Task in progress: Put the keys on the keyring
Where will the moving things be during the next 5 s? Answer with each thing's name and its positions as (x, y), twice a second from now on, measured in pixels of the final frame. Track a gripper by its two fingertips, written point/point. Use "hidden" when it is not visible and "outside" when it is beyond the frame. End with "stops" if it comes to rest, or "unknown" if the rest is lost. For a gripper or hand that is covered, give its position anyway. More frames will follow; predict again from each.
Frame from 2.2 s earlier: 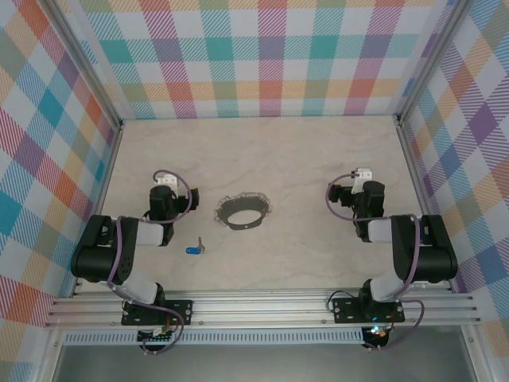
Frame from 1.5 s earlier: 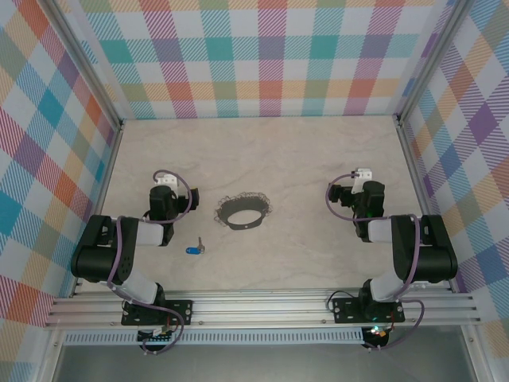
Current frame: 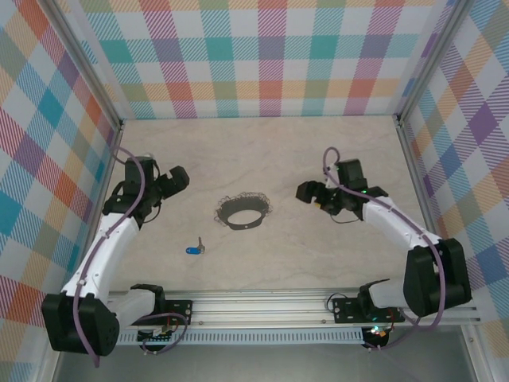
robot's left gripper: (155, 189)/(181, 176) (172, 207)/(195, 191) (183, 203)/(207, 188) (189, 200)/(214, 186) (191, 201)/(216, 187) (226, 203)/(245, 202) (252, 210)/(262, 213) (256, 211)/(264, 215) (260, 208)/(267, 212) (262, 212)/(266, 214) (264, 210)/(265, 210)
robot's right gripper: (298, 195)/(315, 203) (278, 219)/(291, 224) (266, 213)/(275, 216) (266, 213)/(273, 216) (263, 205)/(269, 208) (279, 216)/(292, 220) (297, 222)/(321, 232) (302, 236)/(326, 248) stops

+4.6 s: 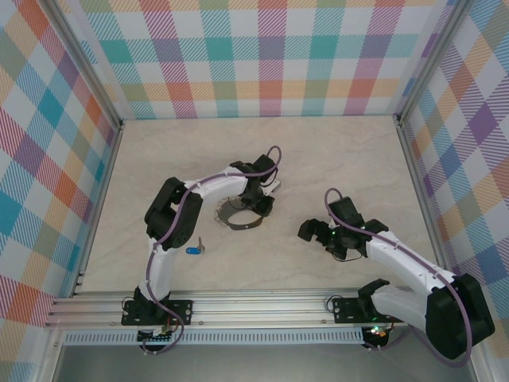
metal plate with keyrings: (243, 211) (248, 220) (267, 198) (284, 170) (284, 162) (275, 157) (275, 154) (278, 153) (280, 153) stops
robot's left gripper: (263, 212)/(266, 214) (265, 204)/(266, 204) (269, 175)/(269, 175) (277, 143)/(277, 143) (279, 128)/(279, 128) (281, 129)/(281, 129) (283, 126)/(283, 126) stops
robot's right gripper: (302, 236)/(325, 248) (303, 231)/(327, 244) (297, 198)/(318, 210) (296, 156)/(307, 165) (287, 135)/(293, 139) (287, 128)/(291, 132) (285, 120)/(287, 122) (297, 121)/(300, 125) (298, 117)/(299, 120) (289, 119)/(290, 122) (288, 121)/(288, 123)

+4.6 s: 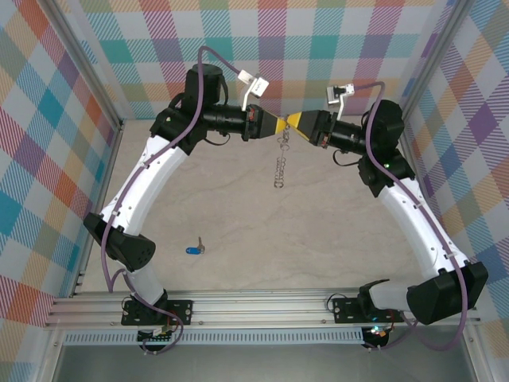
metal plate with keyrings: (282, 154) (284, 152) (285, 150) (286, 148) (286, 145) (284, 145) (297, 137) (298, 112) (298, 102) (292, 116) (294, 123)
robot's left gripper: (284, 124)/(284, 125) (284, 123)/(285, 123) (284, 121)/(284, 121) (271, 110)/(289, 118) (231, 107)/(258, 103) (217, 113)/(244, 100) (233, 108)/(255, 93) (242, 88)/(261, 72) (265, 64)/(275, 59) (273, 73)/(278, 70) (276, 93)/(281, 90)
robot's right gripper: (289, 119)/(289, 122) (287, 121)/(287, 123) (286, 118)/(286, 118) (286, 117)/(286, 117) (287, 117)/(287, 117) (290, 111)/(290, 111) (299, 102)/(299, 102) (306, 75)/(306, 75) (304, 61)/(304, 61) (295, 84)/(295, 84) (296, 88)/(296, 88)

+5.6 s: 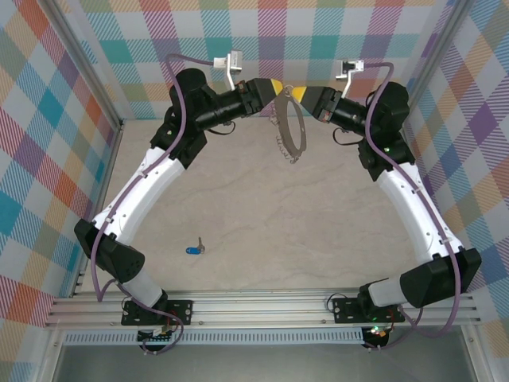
metal plate with keyrings: (289, 126) (288, 127) (289, 126) (285, 127) (287, 132) (290, 138) (293, 144) (296, 146) stops
robot's left gripper: (277, 88)/(281, 85) (280, 89)/(284, 86) (284, 91)/(286, 89) (285, 91)/(286, 90) (286, 103)/(286, 103) (287, 111)/(287, 111) (292, 115)/(292, 115) stops
robot's right gripper: (294, 91)/(294, 91) (293, 92)/(293, 92) (293, 92)/(293, 92) (293, 93)/(293, 93) (306, 91)/(308, 95) (307, 106)/(307, 108) (302, 115)/(302, 117) (301, 116)/(301, 118) (300, 116)/(301, 118) (301, 114)/(301, 116) (295, 117)/(295, 118)

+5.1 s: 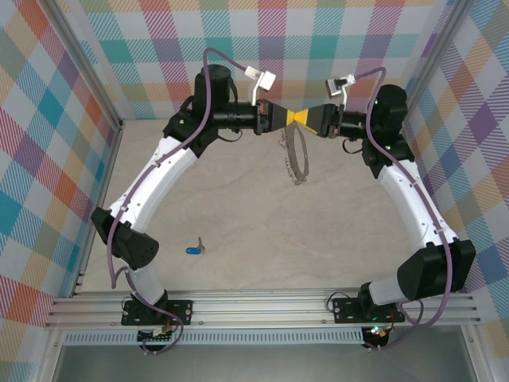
metal plate with keyrings: (296, 150) (296, 148) (295, 150) (293, 152) (299, 138) (302, 120) (297, 123) (294, 125) stops
robot's left gripper: (295, 116)/(295, 117) (295, 117)/(295, 117) (295, 118)/(295, 118) (294, 117)/(295, 117) (281, 102)/(290, 101) (273, 91)/(282, 84) (289, 93)/(294, 88) (292, 93)/(296, 88) (295, 94)/(299, 90) stops
robot's right gripper: (295, 117)/(295, 119) (295, 119)/(295, 120) (296, 119)/(296, 120) (297, 119)/(297, 119) (303, 106)/(303, 106) (313, 87)/(313, 87) (308, 90)/(308, 90) (304, 90)/(304, 90) (302, 91)/(302, 91) stops

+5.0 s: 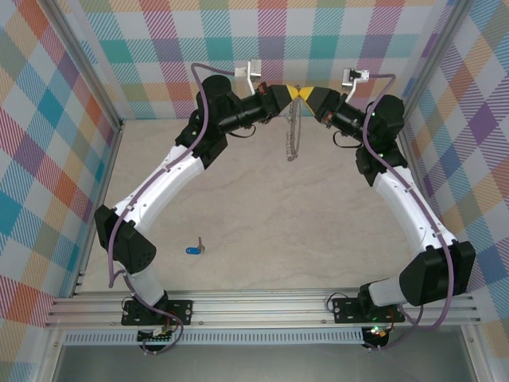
metal plate with keyrings: (294, 126) (305, 130) (293, 146) (296, 146) (298, 148) (301, 149) (302, 147) (301, 150) (300, 152) (300, 146) (301, 139)
robot's left gripper: (298, 93)/(298, 93) (299, 101)/(299, 101) (295, 111)/(295, 111) (298, 116)/(298, 116) (299, 118)/(299, 118) (301, 116)/(301, 116) (301, 118)/(301, 118) (301, 120)/(301, 120) (302, 120)/(302, 120) (302, 119)/(302, 119) (288, 109)/(295, 105)
robot's right gripper: (300, 91)/(300, 93) (313, 97)/(315, 101) (307, 107)/(309, 111) (303, 112)/(305, 115) (306, 113)/(308, 117) (307, 117)/(310, 120) (309, 116)/(312, 119) (308, 115)/(310, 118) (307, 116)/(308, 118) (307, 119)/(307, 119) (312, 110)/(312, 110)

